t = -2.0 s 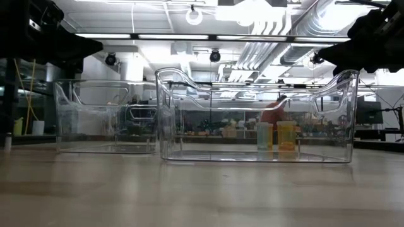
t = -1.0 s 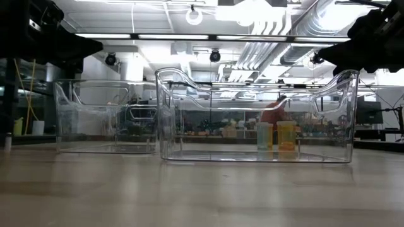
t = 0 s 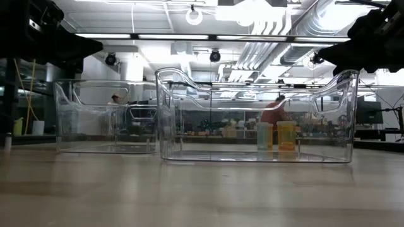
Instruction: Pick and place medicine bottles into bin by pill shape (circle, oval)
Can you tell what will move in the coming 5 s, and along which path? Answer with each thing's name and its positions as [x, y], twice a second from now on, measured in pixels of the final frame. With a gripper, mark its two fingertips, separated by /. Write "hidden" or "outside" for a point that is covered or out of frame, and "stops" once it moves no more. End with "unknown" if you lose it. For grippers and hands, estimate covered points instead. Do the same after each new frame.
amber pill bottle with white cap: [287, 136] [287, 136] [287, 136] [287, 136] [287, 136] [287, 136] [286, 125] [285, 107] [283, 97] [280, 101] [277, 104]
robot's right gripper: [318, 56]/[318, 56] [314, 51]/[314, 51] [307, 32]/[307, 34] [274, 67]/[285, 77] [274, 108]/[293, 112] [275, 127]/[295, 128] [278, 127]/[293, 127] [285, 124]/[296, 124] [267, 32]/[271, 45] [275, 35]/[272, 46] [267, 91]/[284, 97]

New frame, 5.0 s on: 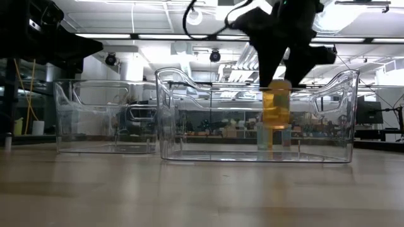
amber pill bottle with white cap: [277, 104] [278, 130] [277, 132] stops
robot's left gripper: [104, 47]/[104, 47] [104, 47]/[104, 47] [104, 47]/[104, 46] [104, 47]/[104, 47] [104, 47]/[104, 47] [102, 23]/[102, 22] outside outside outside outside [1, 78]/outside
robot's right gripper: [267, 91]/[284, 97] [267, 117]/[287, 118] [265, 118]/[285, 118] [261, 114]/[290, 115] [265, 45]/[282, 55] [287, 65]/[298, 80] [270, 31]/[274, 50] [268, 25]/[272, 45] [266, 19]/[270, 41] [266, 20]/[270, 40] [267, 27]/[272, 45]

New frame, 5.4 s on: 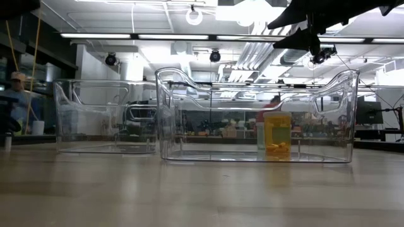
amber pill bottle with white cap: hidden hidden hidden hidden hidden hidden [218, 75] [219, 110] [221, 124] [218, 132] [218, 132]
robot's left gripper: [19, 94]/outside [7, 109]/outside [10, 124]/outside outside [39, 28]/[4, 4] [190, 12]/[193, 2] [215, 83]/[218, 80] [216, 105]/[218, 107] [218, 119]/[220, 123] [222, 106]/[225, 109] [218, 34]/[226, 24]

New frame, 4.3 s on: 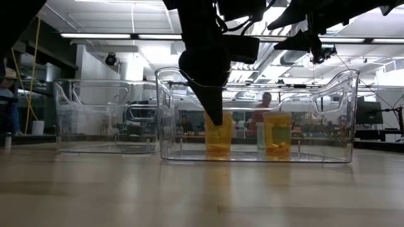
pale blue pill bottle: hidden hidden hidden hidden hidden hidden hidden hidden hidden [287, 134] [267, 66]
robot's left gripper: [220, 119]/[222, 123] [214, 72]/[217, 70] outside outside outside outside outside outside outside outside outside
robot's right gripper: [268, 30]/[274, 48] [267, 29]/[274, 47] [267, 29]/[274, 47] [267, 27]/[273, 46] [263, 25]/[272, 45] [273, 84]/[290, 88] [277, 114]/[296, 114] [279, 128]/[295, 128] [281, 128]/[288, 129] [283, 126]/[290, 126] [266, 51]/[270, 56]

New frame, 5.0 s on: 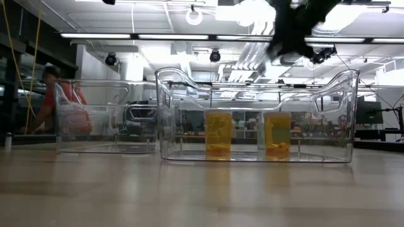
pale blue pill bottle: [267, 66] hidden hidden hidden [295, 132] stops
robot's left gripper: outside outside outside outside outside outside outside outside outside [66, 4]/outside [20, 91]/outside
robot's right gripper: [266, 51]/[270, 56] outside [271, 14]/[273, 25] [280, 89]/[288, 93] [286, 117]/[296, 119] [280, 115]/[299, 119] [269, 43]/[277, 54] outside/[276, 7] outside/[278, 5] outside/[278, 8] outside/[279, 14]

